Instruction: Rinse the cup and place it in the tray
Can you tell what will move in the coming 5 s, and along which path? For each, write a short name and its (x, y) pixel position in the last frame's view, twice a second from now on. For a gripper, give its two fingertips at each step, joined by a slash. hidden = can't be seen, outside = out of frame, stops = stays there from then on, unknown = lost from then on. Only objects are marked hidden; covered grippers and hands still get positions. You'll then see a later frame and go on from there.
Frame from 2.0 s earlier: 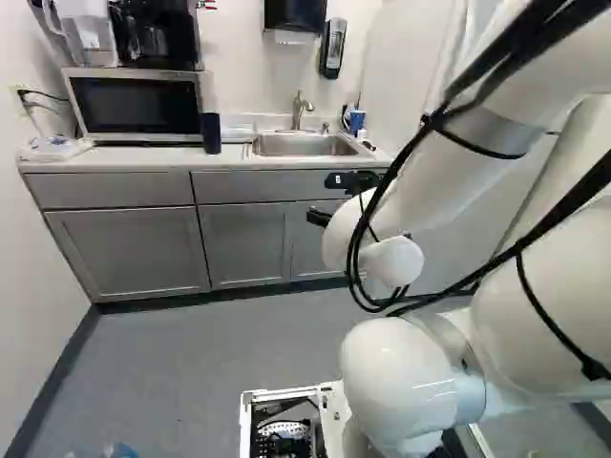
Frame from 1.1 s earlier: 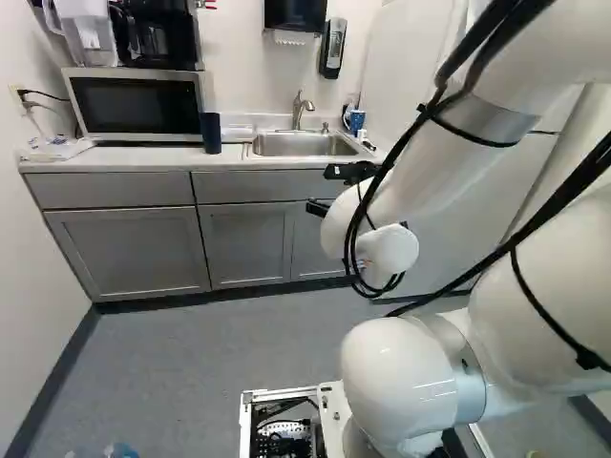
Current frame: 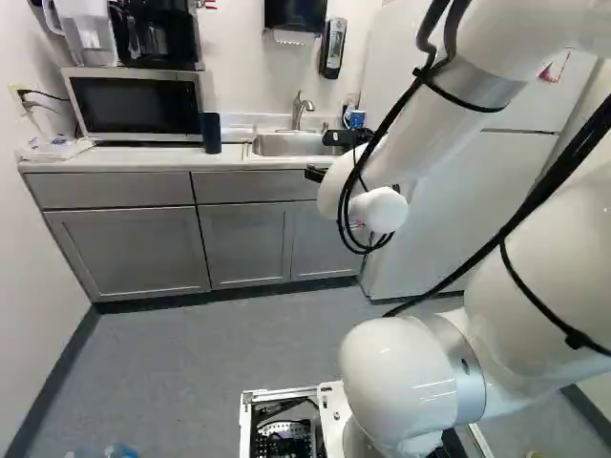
black two-finger gripper: (306, 172)/(363, 172) (305, 161)/(362, 161) (303, 150)/(360, 151) (301, 143)/(359, 143) (299, 135)/(357, 136) (296, 127)/(355, 128) (295, 121)/(353, 122) (293, 114)/(352, 115) (291, 107)/(351, 108) (290, 101)/(350, 102) (289, 94)/(349, 96)

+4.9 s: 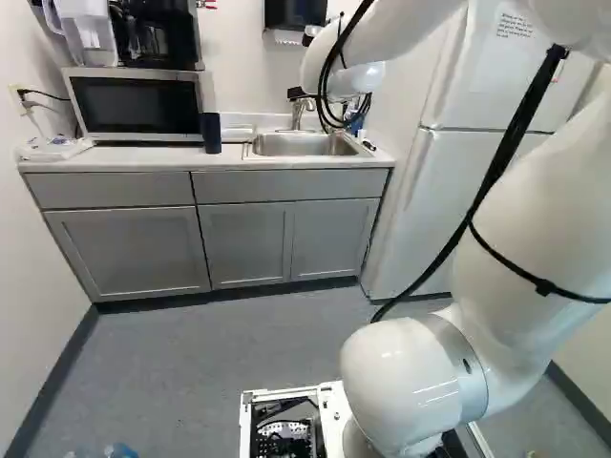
dark blue cup: (211, 133) (211, 133) (212, 134) (229, 135) (245, 136) (260, 138) (271, 140) (258, 144) (243, 148) stops
metal faucet handle: (298, 96) (298, 96) (300, 97) (321, 99) (343, 101) (366, 103) (387, 106) (383, 107) (378, 108) stops

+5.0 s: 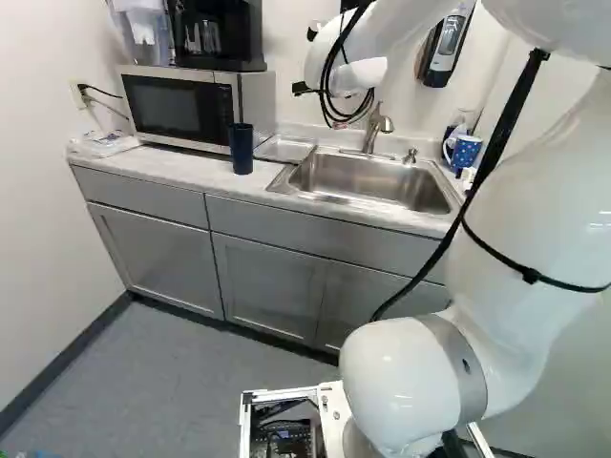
black two-finger gripper: (293, 92)/(352, 94) (305, 94)/(361, 96) (316, 99)/(370, 101) (327, 105)/(379, 107) (336, 106)/(385, 108) (339, 106)/(388, 108) (340, 103)/(388, 105) (340, 99)/(387, 101) (339, 97)/(387, 98) (335, 99)/(385, 101) (329, 106)/(381, 108)

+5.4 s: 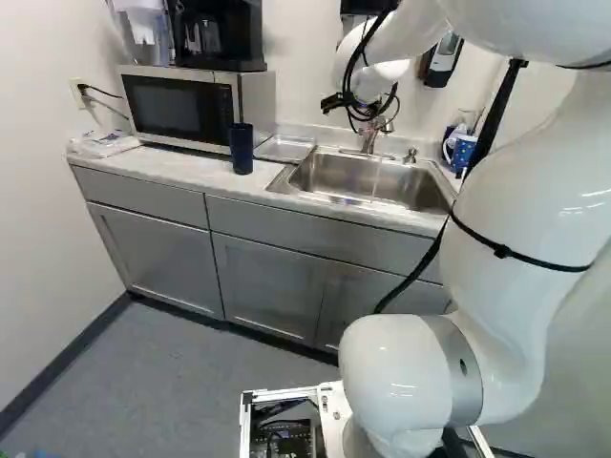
black two-finger gripper: (325, 112)/(378, 114) (327, 127)/(385, 129) (336, 143)/(396, 145) (344, 151)/(405, 153) (344, 152)/(406, 154) (333, 151)/(395, 153) (318, 151)/(380, 152) (303, 151)/(364, 152) (286, 152)/(347, 152) (270, 153)/(330, 151) (253, 154)/(314, 151)

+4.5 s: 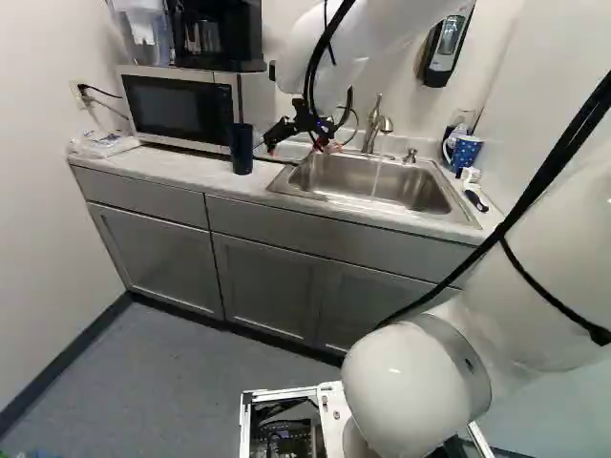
black two-finger gripper: (270, 153)/(330, 151) (253, 154)/(314, 151) (239, 155)/(300, 150) (235, 154)/(296, 149) (233, 154)/(294, 150) (231, 156)/(290, 153) (228, 155)/(286, 153) (225, 153)/(282, 151) (223, 150)/(279, 149) (221, 148)/(275, 147) (220, 154)/(272, 152)

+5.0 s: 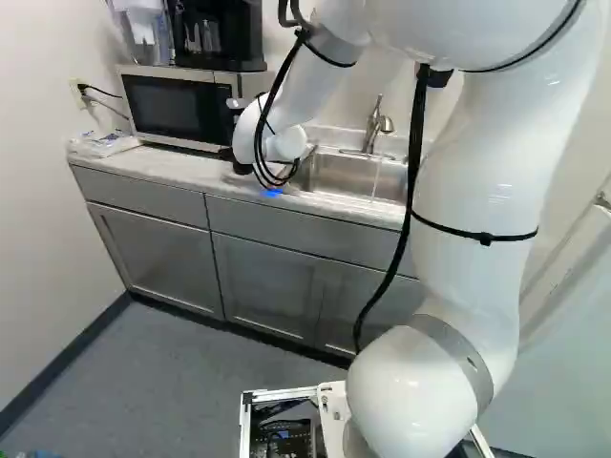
dark blue cup: (242, 149) (242, 149) (243, 148) (245, 148) (254, 142) (267, 132) (282, 125) (296, 123) (309, 124) (321, 128) (329, 133)
black two-finger gripper: (220, 154)/(272, 152) (219, 154)/(271, 152) (225, 153)/(266, 152) (231, 153)/(260, 152) (242, 147)/(266, 146) (256, 137)/(280, 137) (269, 129)/(294, 129) (283, 128)/(308, 128) (296, 129)/(321, 129) (309, 133)/(334, 133) (317, 137)/(342, 138)

